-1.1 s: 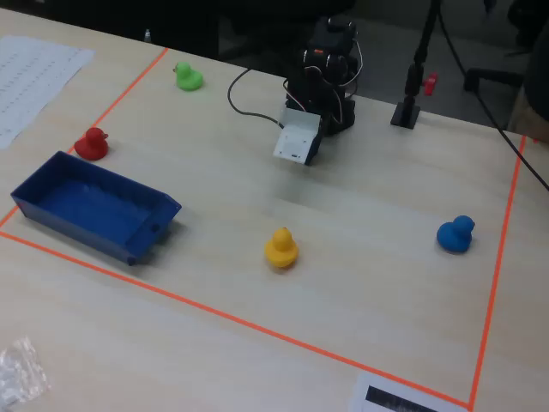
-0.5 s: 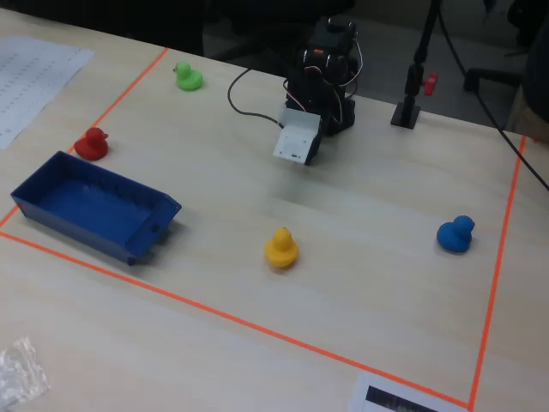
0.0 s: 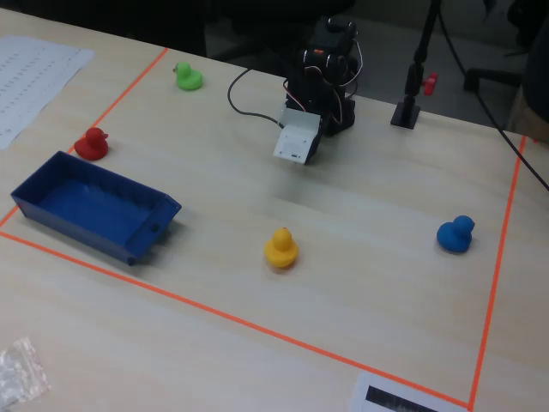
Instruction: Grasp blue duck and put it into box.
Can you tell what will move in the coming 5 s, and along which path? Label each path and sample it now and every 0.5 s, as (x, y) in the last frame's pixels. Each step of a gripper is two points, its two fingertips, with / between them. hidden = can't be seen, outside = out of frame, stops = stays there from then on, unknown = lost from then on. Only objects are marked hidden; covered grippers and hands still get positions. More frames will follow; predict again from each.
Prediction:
blue rubber duck: (456, 234) (456, 234) (456, 234) (456, 234) (455, 234) (453, 233) (451, 232) (443, 233) (435, 233) (317, 216) (171, 195)
black robot gripper: (300, 162)/(307, 165) (300, 162)/(307, 165) (303, 160)/(310, 162) (342, 153)/(360, 154) (400, 160)/(435, 162) (414, 197)/(453, 198) (429, 233)/(471, 233) (425, 235)/(460, 237) (420, 237)/(450, 240) (307, 222)/(327, 227) (167, 202)/(176, 209)

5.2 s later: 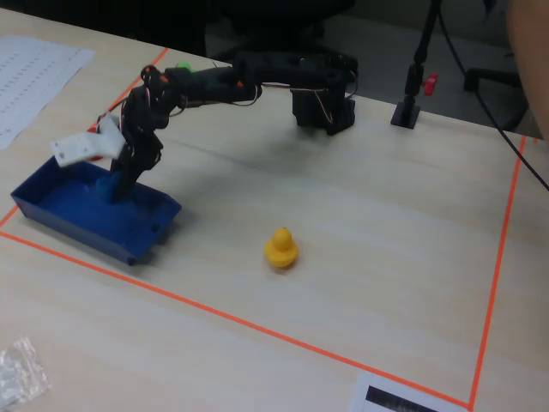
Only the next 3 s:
blue rubber duck: (112, 186) (117, 210) (120, 225) stops
black robot gripper: (111, 194)/(116, 203) (115, 199)/(130, 217) (158, 164)/(174, 178) (249, 124)/(258, 125) (296, 153)/(304, 154) (299, 161)/(306, 163) (299, 161)/(307, 164)

